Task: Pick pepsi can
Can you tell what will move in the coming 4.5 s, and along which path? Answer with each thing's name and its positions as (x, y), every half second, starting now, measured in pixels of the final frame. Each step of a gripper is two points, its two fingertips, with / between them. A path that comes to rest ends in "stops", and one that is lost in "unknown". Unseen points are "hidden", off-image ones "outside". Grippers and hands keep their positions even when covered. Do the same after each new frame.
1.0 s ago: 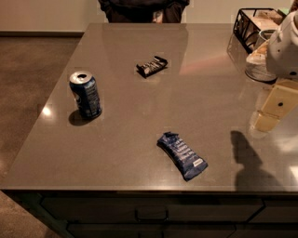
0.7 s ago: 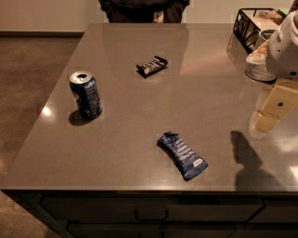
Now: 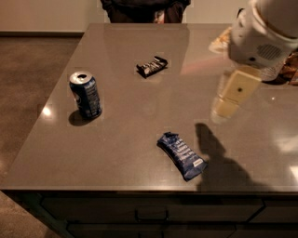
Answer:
blue pepsi can: (86, 95) (86, 95) (86, 95) (86, 95) (86, 95) (86, 95) (86, 95) (86, 94) (87, 92) (89, 84)
robot gripper: (217, 119)/(211, 48) (175, 111)/(176, 45) (134, 106)/(143, 46) (106, 108)/(122, 51) (88, 107)/(108, 53) (80, 107)/(99, 55) (70, 109)/(90, 58) (70, 103)/(86, 68) (74, 93)/(84, 76) (77, 84)/(86, 67)

